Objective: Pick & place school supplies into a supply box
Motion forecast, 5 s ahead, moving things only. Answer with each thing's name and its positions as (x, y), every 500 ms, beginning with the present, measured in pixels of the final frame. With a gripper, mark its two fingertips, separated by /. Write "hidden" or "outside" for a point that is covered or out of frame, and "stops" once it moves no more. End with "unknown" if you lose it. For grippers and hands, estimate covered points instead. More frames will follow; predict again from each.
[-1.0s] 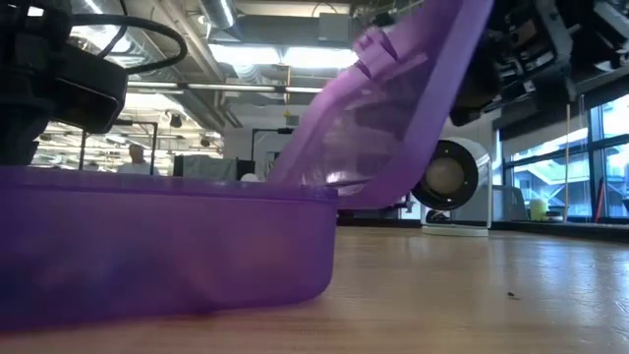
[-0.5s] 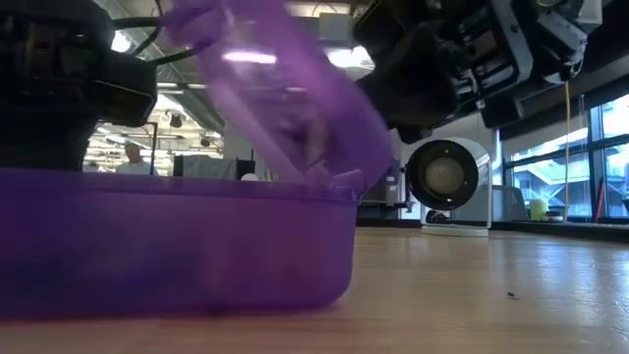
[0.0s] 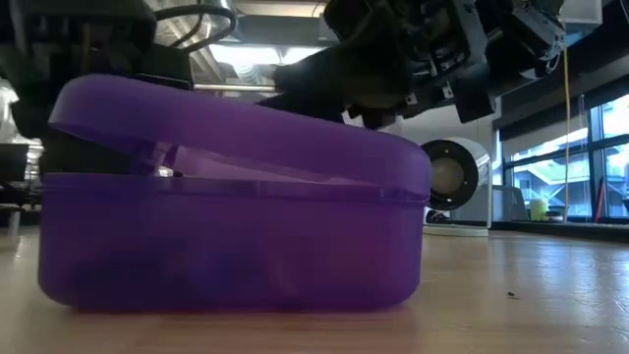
purple plastic supply box with hinged lid: (234, 203) (259, 210) (269, 222) stops
robot's left gripper: (145, 222)/(145, 221) (174, 218)/(174, 218) (174, 219)/(174, 218) (162, 211)/(162, 211) (168, 2)/(168, 2) (164, 15)/(164, 15) (156, 47)/(155, 47) (159, 92)/(159, 92) stops
robot's right gripper: (275, 85)/(253, 116) (257, 145)/(258, 162) (261, 179)/(269, 183) (258, 177)/(268, 178) (390, 24)/(366, 58) (507, 36)/(473, 71) (543, 49)/(501, 84) (571, 49)/(521, 83) (591, 24)/(537, 59) outside/(572, 45) outside/(583, 52)

